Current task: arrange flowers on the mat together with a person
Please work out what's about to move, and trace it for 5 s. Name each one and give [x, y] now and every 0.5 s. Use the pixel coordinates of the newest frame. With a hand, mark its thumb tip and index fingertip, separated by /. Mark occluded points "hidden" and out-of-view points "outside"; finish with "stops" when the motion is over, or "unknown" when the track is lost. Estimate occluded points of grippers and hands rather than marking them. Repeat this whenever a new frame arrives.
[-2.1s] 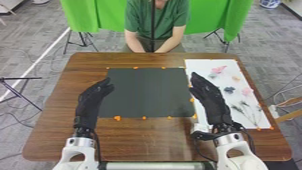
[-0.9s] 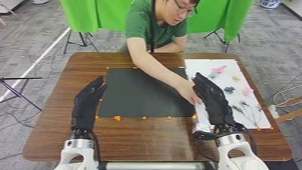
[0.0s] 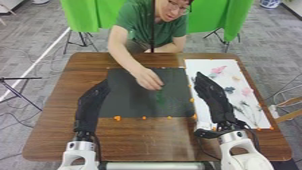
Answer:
green leafy sprig: [160, 98] [118, 105] stops
branched stem with yellow-green buds: [247, 112] [247, 112] [247, 112] [247, 112] [247, 112] [247, 112] [247, 112] [248, 112] [244, 108] [204, 95] [161, 94]
left robot hand: [110, 88]/[107, 79] [107, 89]/[103, 80] [105, 88]/[101, 80] [99, 87]/[94, 79] [95, 87]/[91, 78] [96, 88]/[91, 80] [96, 89]/[92, 81] [99, 90]/[95, 81] [101, 91]/[98, 82] [102, 92]/[99, 83] [98, 94]/[96, 85]
right robot hand: [194, 86]/[198, 72] [188, 91]/[192, 75] [188, 92]/[191, 76] [189, 91]/[192, 75] [203, 88]/[206, 75] [235, 84]/[241, 77] [248, 97]/[259, 90] [249, 112]/[258, 105] [247, 110]/[255, 105] [209, 98]/[216, 94] [166, 98]/[174, 93]
human hand on the left: [163, 85]/[160, 89] [121, 93]/[118, 98] [127, 94]/[118, 97] [135, 64]/[131, 67] [143, 46]/[141, 50] [148, 47]/[148, 52] [151, 44]/[151, 49] [163, 33]/[165, 38] [170, 30]/[174, 36] [165, 37]/[168, 44] outside
human hand on the right: outside outside outside outside outside [155, 48]/[155, 53] [156, 44]/[155, 51] outside [149, 50]/[146, 53] [148, 50]/[145, 53] [141, 42]/[137, 45]

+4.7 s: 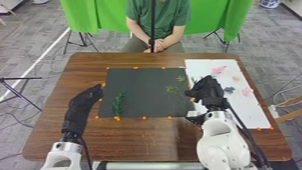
branched stem with yellow-green buds: [179, 89] [149, 97] [142, 100] [136, 103] [137, 104] [139, 106] stops
dark green forked stem: [199, 88] [199, 88] [199, 88] [199, 88] [199, 88] [199, 88] [199, 88] [199, 88] [199, 87] [195, 87] [169, 105]
left robot hand: [103, 93]/[100, 84] [95, 94]/[93, 86] [86, 95]/[83, 87] [80, 95]/[76, 87] [81, 95]/[78, 87] [85, 94]/[82, 86] [91, 94]/[88, 85] [95, 94]/[92, 85] stops
right robot hand: [185, 93]/[193, 88] [154, 101]/[161, 96] [146, 103]/[154, 98] [140, 104]/[148, 99] [138, 100]/[148, 95] [155, 85]/[162, 77] [197, 79]/[205, 66] [223, 89]/[236, 72] [225, 94]/[239, 78] [225, 98]/[238, 82] [218, 90]/[230, 75]
human hand on the left: [162, 42]/[163, 48] outside outside outside outside outside outside [154, 49]/[152, 55] [192, 79]/[190, 85] [190, 82]/[187, 86] [164, 92]/[161, 97]
human hand on the right: [148, 50]/[144, 53] [137, 36]/[132, 39] [137, 36]/[132, 39] [137, 36]/[132, 39] [137, 36]/[132, 39] [137, 36]/[132, 39] [137, 36]/[132, 39] [139, 37]/[134, 40] [143, 40]/[139, 42] outside [140, 40]/[136, 43]

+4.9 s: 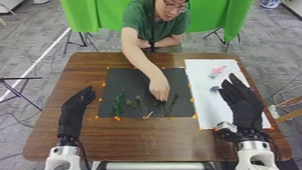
dark blue flower: [215, 89] [215, 89] [215, 89] [215, 89] [215, 89] [215, 89] [201, 83] [140, 61] [108, 90] [104, 99] [105, 102]
left robot hand: [95, 94]/[91, 86] [95, 94]/[91, 86] [95, 94]/[91, 86] [95, 94]/[92, 85] [96, 94]/[92, 85] [94, 93]/[90, 85] [82, 93]/[78, 85] [64, 95]/[58, 86] [67, 95]/[61, 86] stops
right robot hand: [219, 90]/[231, 74] [216, 89]/[225, 77] [212, 88]/[218, 79] [211, 89]/[215, 82] [211, 91]/[215, 84] [210, 93]/[215, 86] [197, 85]/[200, 77] [138, 63]/[136, 53] [106, 90]/[101, 79] [103, 98]/[98, 87] [105, 101]/[100, 88]
human hand on the left: [167, 97]/[164, 101] [153, 75]/[150, 80] [140, 54]/[137, 60] [135, 45]/[132, 51] [136, 45]/[133, 51] [137, 45]/[134, 51] [137, 45]/[134, 51] outside [137, 45]/[134, 51] stops

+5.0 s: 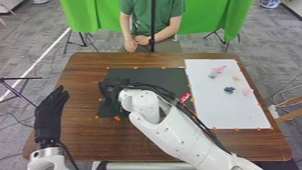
dark blue flower: [229, 90] hidden hidden hidden hidden hidden [142, 78] [121, 87] stops
left robot hand: [68, 94]/[62, 85] [72, 94]/[66, 86] [78, 93]/[73, 85] [95, 91]/[91, 83] [97, 89]/[92, 81] [97, 88]/[92, 80] [97, 88]/[91, 80] [96, 89]/[91, 81] [95, 90]/[90, 82] stops
right robot hand: [105, 101]/[100, 88] [140, 68]/[136, 51] [174, 49]/[174, 29] [201, 78]/[213, 62] [209, 85]/[222, 70] [209, 84]/[223, 69] [209, 84]/[223, 69] [210, 84]/[223, 68] [217, 84]/[230, 70] [234, 86]/[245, 74] [242, 88]/[251, 79]
human hand on the left: [137, 45]/[134, 51] [137, 44]/[134, 51] [135, 43]/[133, 50] [146, 48]/[147, 56] [207, 84]/[206, 91] [174, 76]/[172, 81] [141, 76]/[138, 81] [127, 66]/[124, 72] [135, 39]/[134, 46] stops

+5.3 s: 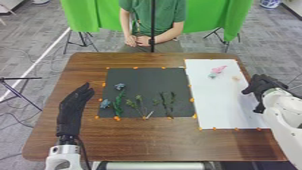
round pale pink flower: [247, 92] hidden hidden hidden [131, 93] [133, 99] stops
left robot hand: [93, 91]/[88, 83] [89, 92]/[84, 84] [85, 93]/[79, 85] [80, 94]/[75, 86] [78, 95]/[73, 87] [79, 95]/[74, 87] [80, 94]/[74, 86] [81, 95]/[75, 87] [85, 95]/[80, 87] [93, 93]/[88, 85] [94, 92]/[89, 84]
right robot hand: [242, 92]/[250, 84] [244, 93]/[247, 88] [198, 92]/[198, 86] [153, 90]/[150, 83] [129, 93]/[124, 86] [130, 98]/[125, 90] [129, 98]/[126, 90] [146, 72]/[144, 62] [205, 42]/[211, 24] [218, 94]/[231, 78] [219, 92]/[232, 77]
human hand on the left: [136, 40]/[134, 46] [136, 40]/[134, 46] [136, 40]/[134, 46] [136, 40]/[134, 46] [136, 40]/[134, 46] [136, 40]/[134, 46] [136, 40]/[134, 46] [136, 40]/[135, 46] [133, 38]/[131, 44] [117, 35]/[113, 42] [198, 68]/[194, 74]

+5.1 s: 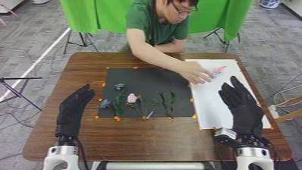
light blue flower: [213, 76] [198, 75] [150, 98] stops
small peach flower: [236, 78] [236, 78] [236, 78] [236, 78] [236, 78] [236, 78] [236, 78] [236, 78] hidden [204, 64] [184, 77]
right robot hand: [219, 92]/[233, 76] [219, 94]/[231, 79] [218, 96]/[228, 81] [224, 89]/[234, 77] [231, 81]/[240, 74] [235, 77]/[243, 71] [232, 77]/[240, 69] [233, 80]/[238, 73] [226, 72]/[229, 66] [205, 66]/[206, 60] [185, 79]/[185, 72]
human hand on the left: [214, 75]/[210, 80] [199, 70]/[196, 76] [152, 95]/[146, 97] [147, 73]/[143, 76] [143, 51]/[140, 55] [140, 37]/[138, 42] stops

